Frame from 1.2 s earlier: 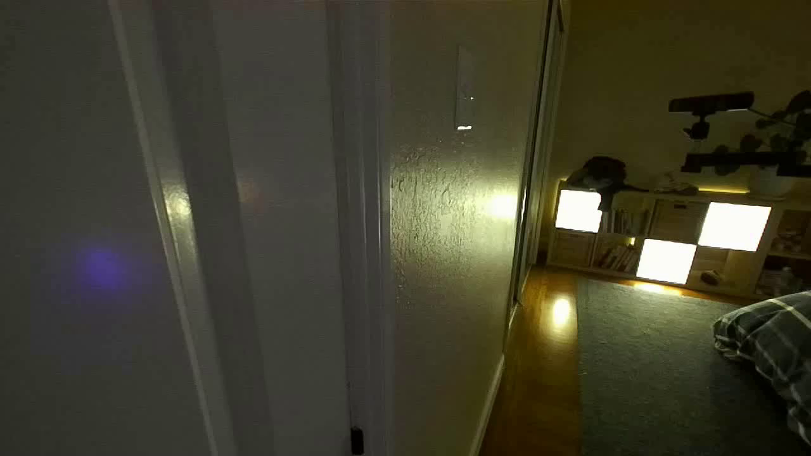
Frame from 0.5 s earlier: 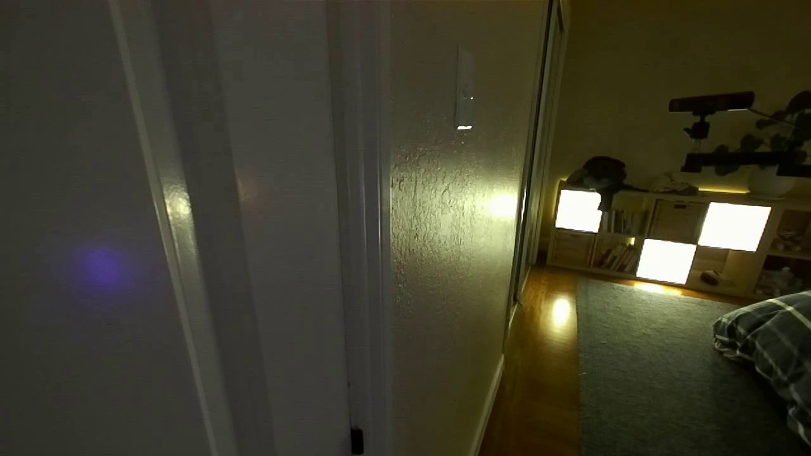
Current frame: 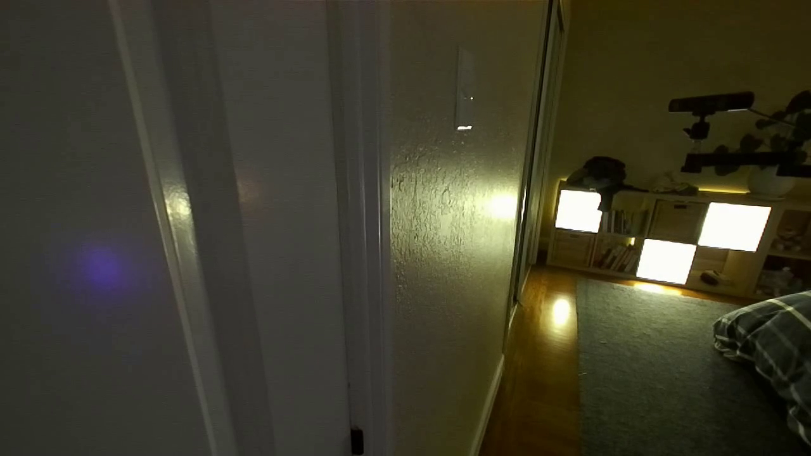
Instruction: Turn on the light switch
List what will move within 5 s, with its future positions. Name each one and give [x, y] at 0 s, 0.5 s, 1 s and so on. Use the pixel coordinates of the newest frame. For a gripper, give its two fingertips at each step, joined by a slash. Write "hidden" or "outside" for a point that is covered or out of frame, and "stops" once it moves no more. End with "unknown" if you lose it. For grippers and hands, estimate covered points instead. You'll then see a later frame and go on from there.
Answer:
gripper: outside [703, 149]/[696, 148] [667, 144]/[658, 143] [662, 142]/[653, 141] [616, 127]/[610, 130] [565, 126]/[552, 129] [521, 119]/[510, 121] [489, 117]/[487, 118] [475, 107]/[474, 107] [476, 106]/[474, 106] [476, 91]/[475, 91]

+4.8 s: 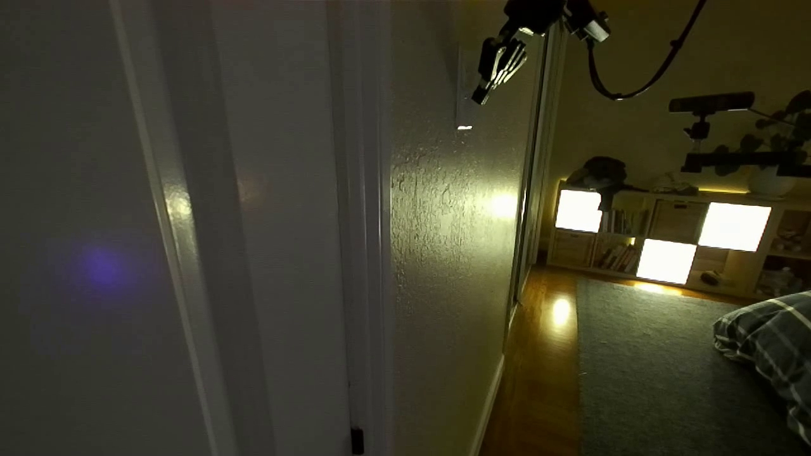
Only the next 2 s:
gripper: [477, 101]/[476, 101] [481, 91]/[480, 91] [519, 131]/[518, 131] [559, 149]/[554, 151] [574, 147]/[562, 153]

